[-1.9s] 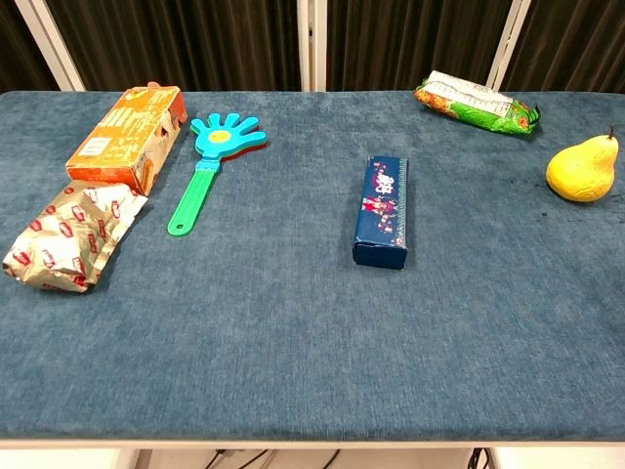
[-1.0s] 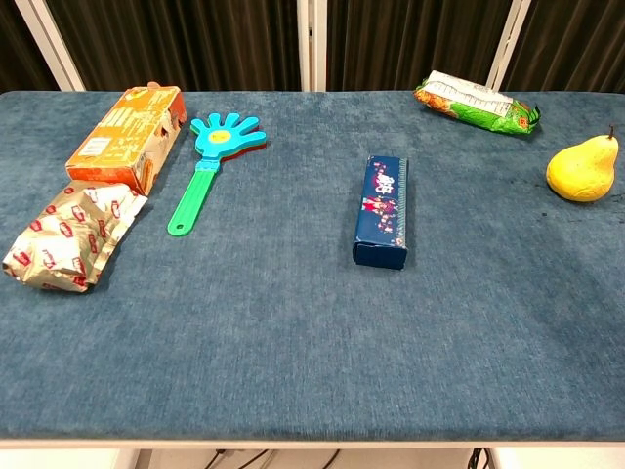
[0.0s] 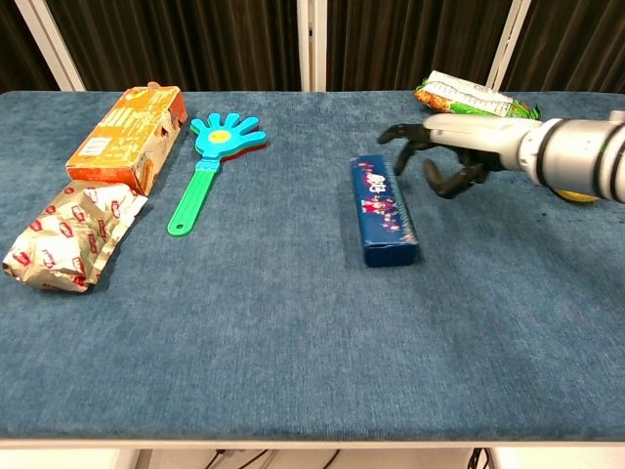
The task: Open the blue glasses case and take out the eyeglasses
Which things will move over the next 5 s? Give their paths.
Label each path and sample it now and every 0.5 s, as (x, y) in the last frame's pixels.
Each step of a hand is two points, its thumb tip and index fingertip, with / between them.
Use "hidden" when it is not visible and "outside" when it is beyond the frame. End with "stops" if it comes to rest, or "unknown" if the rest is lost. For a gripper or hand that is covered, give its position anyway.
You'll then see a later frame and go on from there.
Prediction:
blue glasses case: (385, 211) (359, 211) (356, 214) (353, 216) (353, 214) (375, 214) (372, 209) (372, 209) (376, 206) (396, 189) (403, 186)
five-fingered robot hand: (428, 163)/(396, 173) (353, 181)/(326, 184) (360, 208)/(332, 189) (365, 221)/(339, 191) (363, 215)/(341, 190) (378, 188)/(361, 180) (362, 162)/(341, 144) (363, 228)/(320, 199) (344, 250)/(326, 173) (332, 185)/(312, 122) (358, 147)/(341, 135)

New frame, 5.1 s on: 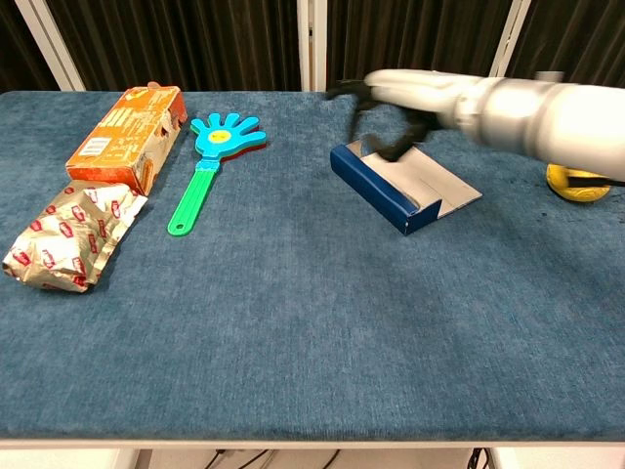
blue glasses case: (403, 187) (403, 187) (384, 201) (372, 209) (371, 209) (373, 216) (377, 237) (376, 246) (376, 246) (378, 246) (368, 206)
wire-framed eyeglasses: hidden hidden (345, 194) (342, 195) (341, 195) (344, 199) (355, 211) (358, 217) (358, 217) (359, 217) (348, 179)
five-fingered robot hand: (365, 141)/(350, 141) (433, 168)/(405, 184) (377, 174)/(353, 193) (334, 159)/(309, 172) (347, 140)/(328, 152) (366, 142)/(350, 159) (387, 171)/(369, 172) (375, 198)/(355, 179) (362, 200)/(346, 188) (362, 199)/(347, 191) (350, 162)/(338, 153)

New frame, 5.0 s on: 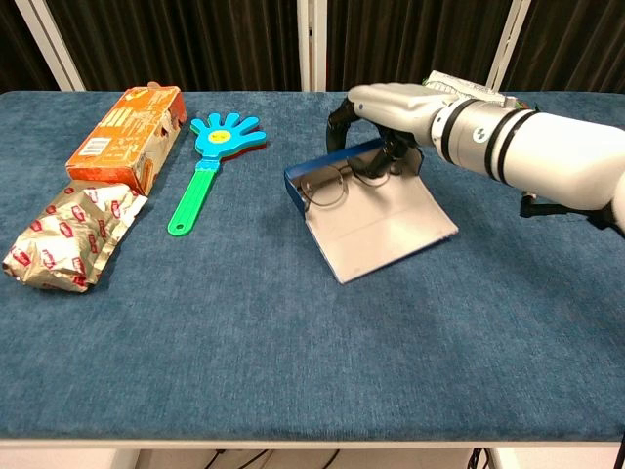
blue glasses case: (368, 206) (352, 186) (347, 185) (350, 200) stops
wire-framed eyeglasses: (348, 179) (339, 161) (345, 179) (364, 224) (365, 226) (365, 226) (363, 228) (361, 228) (340, 232) (261, 266) (248, 296)
five-fingered robot hand: (350, 162)/(338, 153) (339, 139)/(329, 129) (335, 141)/(324, 130) (336, 164)/(321, 146) (343, 182)/(325, 139) (375, 225)/(354, 202) (369, 230)/(356, 219) (364, 225)/(356, 220) (345, 227)/(340, 223) (274, 251)/(257, 234) (279, 261)/(223, 191)

